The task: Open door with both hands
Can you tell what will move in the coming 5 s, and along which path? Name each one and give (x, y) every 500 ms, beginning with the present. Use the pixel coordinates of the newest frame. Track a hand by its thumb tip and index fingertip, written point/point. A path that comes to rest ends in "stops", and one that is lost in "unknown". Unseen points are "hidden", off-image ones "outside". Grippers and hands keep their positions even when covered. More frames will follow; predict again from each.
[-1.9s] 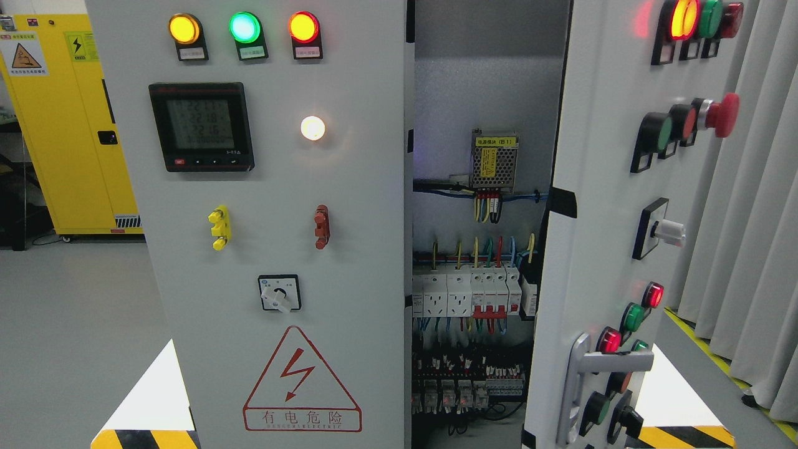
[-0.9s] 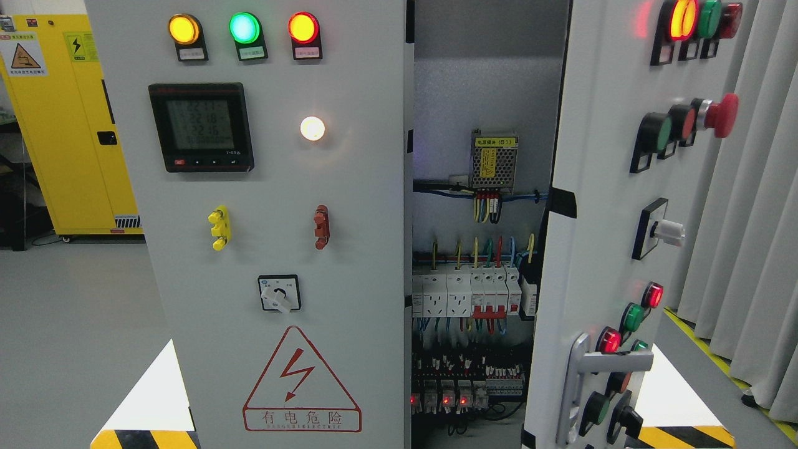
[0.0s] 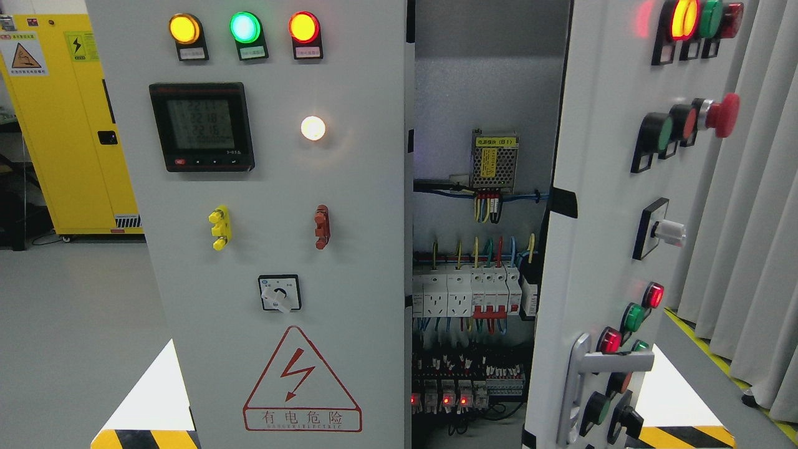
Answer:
grey cabinet door with handle and push buttons: (630, 221) (630, 221) (630, 221) (630, 221) (630, 221) (630, 221) (630, 221) (630, 221) (630, 221) (645, 221) (680, 223)
left robot hand: outside outside outside outside (354, 435)/(433, 398) (368, 374)/(452, 343) (399, 293)/(487, 275) (443, 251)/(527, 242) (492, 225)/(568, 221) (537, 224)/(607, 221) (593, 239)/(656, 233)

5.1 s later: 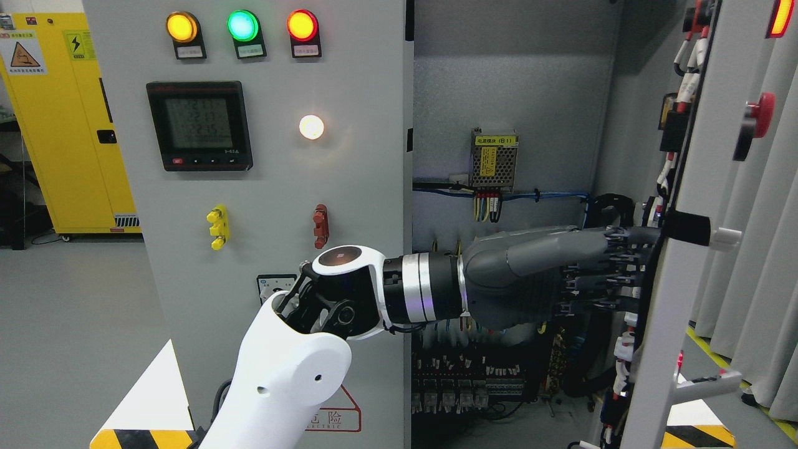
grey cabinet door with handle and push buttons: (688, 223) (718, 228) (727, 232) (730, 234) stops
left robot hand: (606, 243)/(667, 236) (658, 252)/(730, 245) (708, 269)/(773, 258) (767, 281)/(791, 263) (797, 289)/(797, 267) (797, 293)/(797, 268) (797, 289)/(797, 264) (675, 292)/(719, 263) (522, 409)/(561, 365) outside outside

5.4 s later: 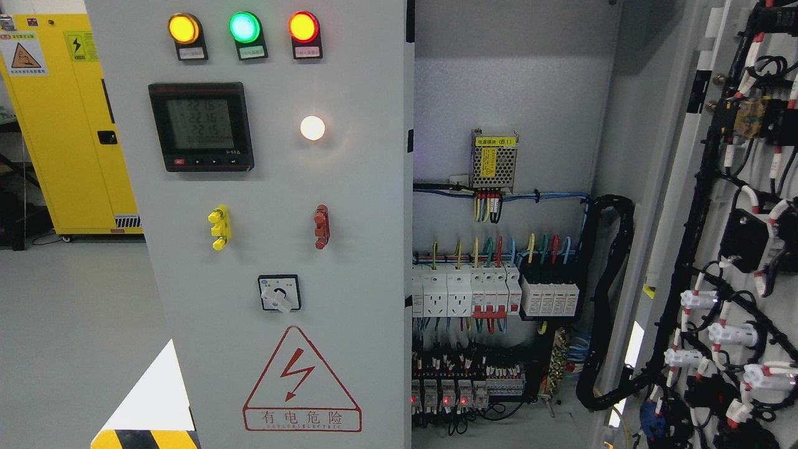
right robot hand: outside outside outside outside outside outside (475, 438)/(501, 359) (458, 388)/(485, 315) (441, 336)/(470, 269) (432, 310)/(458, 249) (426, 290)/(446, 236)

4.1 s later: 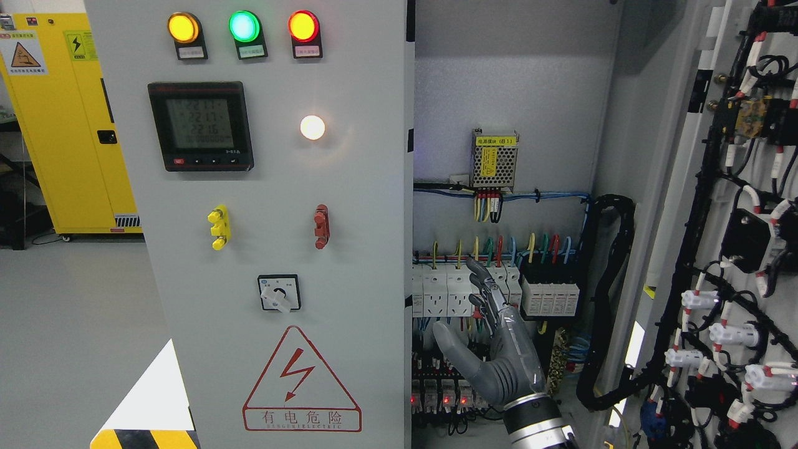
right robot hand: (438, 326)/(468, 259) (431, 306)/(456, 247) (424, 286)/(444, 234) (419, 269)/(433, 223) (421, 265)/(428, 223) (423, 261)/(423, 222) (423, 258)/(418, 222) (419, 258)/(412, 223) (415, 257)/(406, 224) (413, 256)/(402, 223) (413, 254)/(400, 222)

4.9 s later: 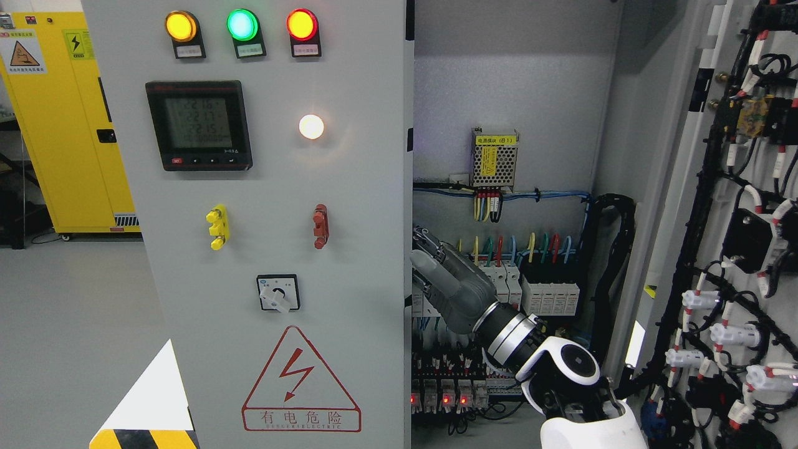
grey cabinet door with meter and warning sign: (272, 212) (269, 213) (267, 214) (257, 217) (184, 225) (79, 237) (71, 237) stops
right robot hand: (413, 254)/(400, 222) (416, 251)/(399, 221) (418, 247)/(397, 219) (421, 246)/(392, 218) (423, 269)/(379, 233) (417, 303)/(364, 262) (378, 356)/(320, 307) (310, 436)/(253, 383) (268, 448)/(207, 422) outside outside

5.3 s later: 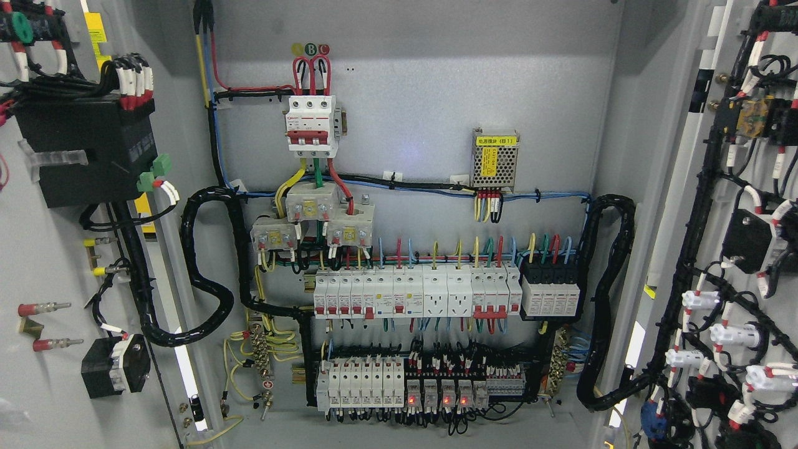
right robot hand: outside outside outside outside outside outside outside outside outside (639, 448)/(658, 419) (680, 448)/(701, 418)

